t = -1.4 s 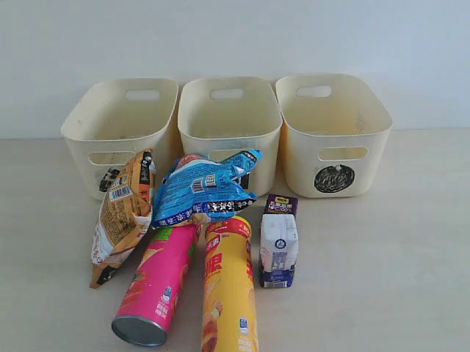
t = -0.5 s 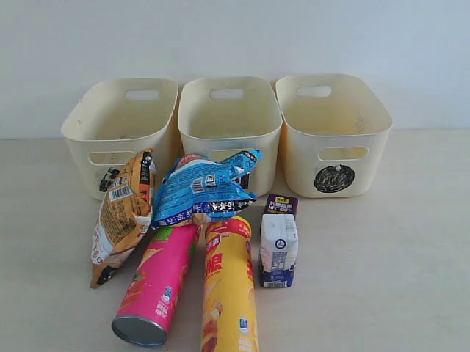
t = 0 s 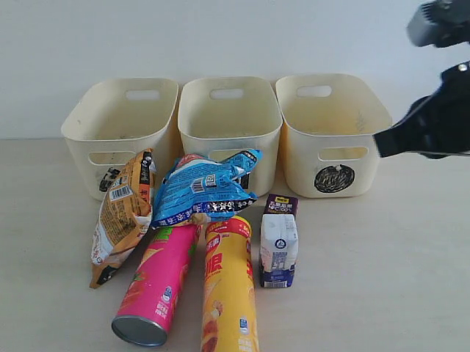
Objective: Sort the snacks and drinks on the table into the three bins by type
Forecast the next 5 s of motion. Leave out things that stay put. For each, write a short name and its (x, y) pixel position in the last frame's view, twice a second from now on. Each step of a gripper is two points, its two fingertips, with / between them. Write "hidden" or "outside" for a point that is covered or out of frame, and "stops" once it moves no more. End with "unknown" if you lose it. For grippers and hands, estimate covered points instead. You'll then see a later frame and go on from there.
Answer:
blue snack bag: (203, 188) (203, 188) (203, 188) (203, 188) (202, 188) (205, 184) (204, 159) (202, 128) (213, 94) (294, 57) (323, 67)
orange snack bag: (123, 216) (123, 216) (123, 216) (123, 216) (123, 216) (125, 223) (125, 225) (126, 225) (127, 226) (129, 229) (129, 232)
pink chip can: (160, 271) (160, 271) (160, 271) (160, 271) (161, 270) (169, 268) (171, 267) (172, 267) (173, 267) (181, 267) (184, 268)
yellow chip can: (229, 290) (229, 290) (229, 290) (229, 290) (227, 289) (223, 285) (222, 284) (222, 284) (222, 284) (229, 284) (233, 284)
robot's right gripper: (387, 144)/(387, 144) (266, 170)/(267, 169) (206, 217)/(216, 179) (201, 222)/(201, 151) (201, 221)/(200, 155) (201, 198)/(200, 176) (200, 196)/(199, 174) (196, 164)/(197, 140) (201, 107)/(213, 86) (302, 46)/(322, 37) (301, 53)/(319, 47)

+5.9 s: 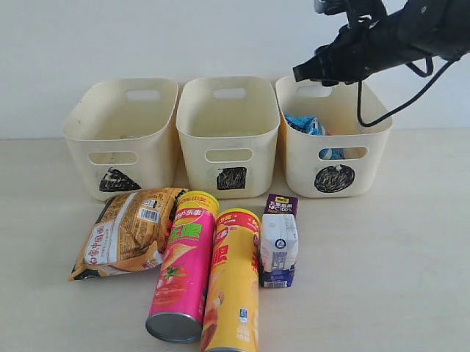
orange snack bag: (127, 234) (127, 234) (127, 234) (127, 234) (127, 234) (127, 234) (129, 233) (134, 230) (126, 228) (113, 219) (91, 178)
pink chip can: (184, 268) (184, 268) (184, 268) (184, 268) (184, 268) (184, 268) (185, 268) (187, 268) (187, 268) (186, 268) (172, 266)
yellow chip can: (233, 284) (233, 284) (233, 284) (233, 284) (233, 284) (233, 284) (233, 284) (236, 284) (236, 284) (235, 284) (222, 283)
robot's right gripper: (310, 76)/(328, 71) (295, 107)/(295, 107) (191, 180)/(191, 180) (106, 282)/(117, 207) (106, 295)/(120, 219) (88, 296)/(101, 229) (122, 280)/(117, 218) (135, 260)/(131, 237) (121, 240)/(119, 232) (109, 232)/(108, 223) (89, 189)/(91, 179)

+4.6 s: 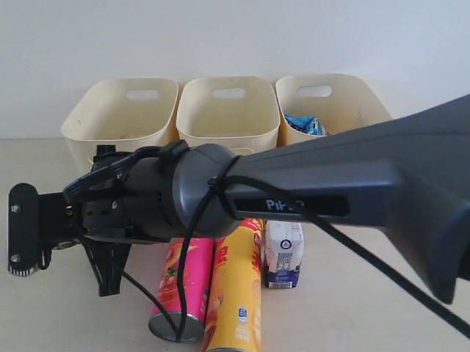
orange snack bag: (110, 217) (87, 169) (80, 211) (73, 199) (110, 169) (214, 102) (303, 63) (330, 69) (332, 115) (332, 126) (332, 126)
pink chip can: (187, 268) (169, 266) (160, 266) (165, 267) stops
yellow chip can: (235, 284) (218, 283) (209, 283) stops
robot's right gripper: (104, 224)/(104, 215) (83, 177)/(86, 167) (66, 240)/(69, 230) (56, 228)/(60, 219) (82, 180)/(88, 171) (205, 80)/(206, 79) (301, 12)/(301, 12) (331, 28)/(331, 28) (323, 55)/(343, 45) (363, 49)/(383, 40) (416, 108)/(416, 108)

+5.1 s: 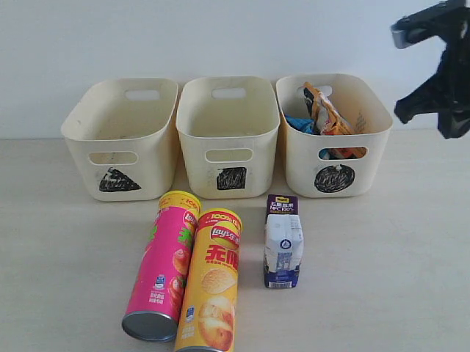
robot's right gripper: (443, 132)/(443, 132) outside outside outside outside outside stops

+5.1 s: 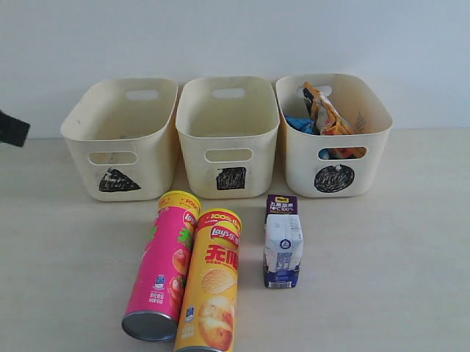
pink chip can: (164, 267) (164, 267) (164, 267) (164, 267) (146, 261) (139, 258) (138, 252) (132, 241) (114, 198) (106, 68) (113, 55)
yellow chip can: (211, 282) (211, 282) (211, 282) (211, 282) (214, 282) (206, 282) (207, 282) (212, 282) (199, 282) (197, 282) (206, 282)
robot's left gripper: (1, 131)/(4, 132) (84, 193)/(105, 200) (116, 218)/(163, 232) (128, 231)/(174, 243) (133, 249)/(178, 260) (128, 257)/(171, 273) (132, 262)/(167, 276) (127, 246)/(163, 260) (106, 218)/(145, 233) (98, 82)/(140, 90) (104, 51)/(141, 52)

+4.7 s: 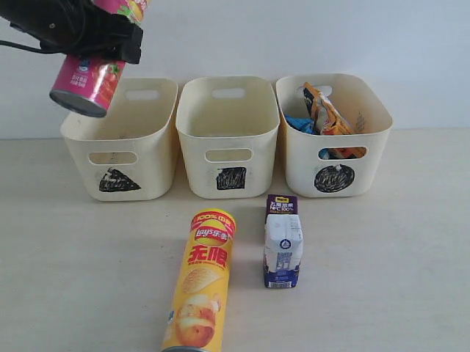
pink chip can: (105, 40) (118, 65) (130, 139) (125, 145) (123, 147) (123, 147) (123, 147) (123, 147) (123, 147) hidden (123, 147)
yellow chip can: (201, 282) (209, 282) (202, 282) (199, 282) (199, 282) (201, 282) (202, 282) (203, 282) (203, 282) (196, 282) (178, 284)
robot's left gripper: (96, 56)/(137, 62) (110, 71)/(144, 72) (106, 97)/(148, 100) (104, 75)/(108, 76) (80, 93)/(83, 94) (113, 132)/(116, 133) (173, 185)/(176, 186) (170, 221)/(224, 254) (180, 243)/(237, 269) (179, 253)/(235, 279) (184, 267)/(219, 285)

